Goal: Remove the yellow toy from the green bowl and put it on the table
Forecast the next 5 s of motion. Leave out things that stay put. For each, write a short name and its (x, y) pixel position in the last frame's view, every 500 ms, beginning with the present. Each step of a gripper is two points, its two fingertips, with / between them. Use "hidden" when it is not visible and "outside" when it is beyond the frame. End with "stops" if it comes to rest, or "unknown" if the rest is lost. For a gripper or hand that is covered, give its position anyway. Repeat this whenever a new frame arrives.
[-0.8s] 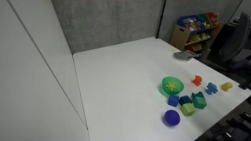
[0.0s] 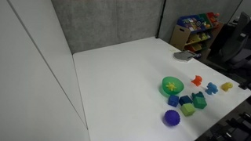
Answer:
yellow spiky toy: (171, 86) (171, 86) (171, 86) (171, 86) (171, 86) (171, 86) (171, 86) (172, 87) (172, 87) (171, 84) (169, 80)
gripper: (249, 36)/(239, 42) (234, 42)/(223, 46) (216, 55)/(206, 57) (196, 64)/(187, 67) (183, 71)/(175, 75) (179, 76)/(171, 80) (177, 81)/(170, 86) (176, 82)/(169, 88) (174, 84)/(169, 89) (172, 82)/(169, 85) (172, 75)/(168, 78)

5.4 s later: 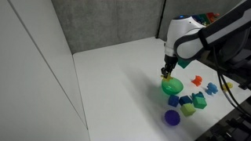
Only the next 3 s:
yellow spiky toy: (167, 78) (165, 85) (165, 95) (167, 106) (165, 104) stops
gripper: (169, 75)/(166, 77) (167, 82)/(164, 85) (167, 89)/(164, 93) (169, 86)/(163, 94) (174, 74)/(167, 82) (187, 59)/(178, 65) (204, 49)/(195, 54)

